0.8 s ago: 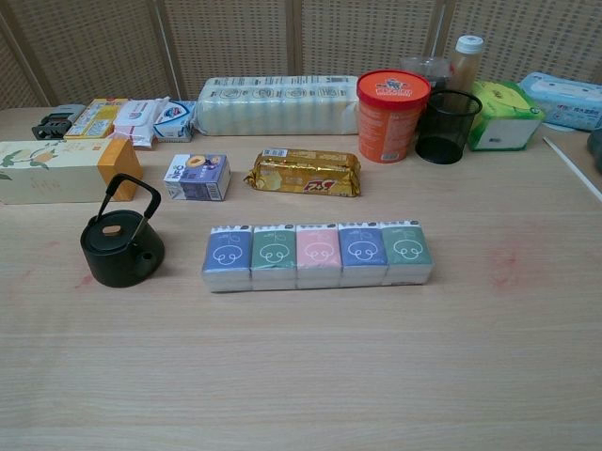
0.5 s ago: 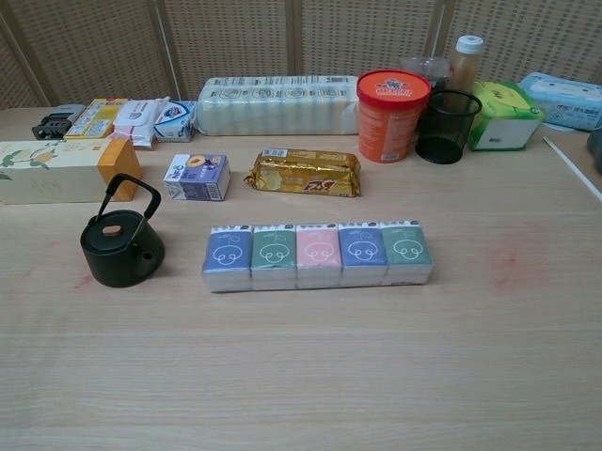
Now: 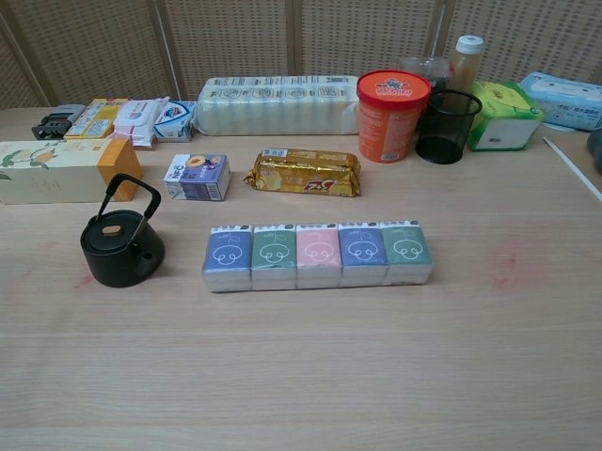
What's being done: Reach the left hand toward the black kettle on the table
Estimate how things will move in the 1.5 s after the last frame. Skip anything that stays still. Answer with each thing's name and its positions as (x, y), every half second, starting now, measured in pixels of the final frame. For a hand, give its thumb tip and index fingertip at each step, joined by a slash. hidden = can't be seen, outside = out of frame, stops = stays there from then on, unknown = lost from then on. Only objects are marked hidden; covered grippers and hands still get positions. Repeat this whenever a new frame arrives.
left robot hand: outside outside (0, 279)/(27, 215) (2, 275)/(70, 212)

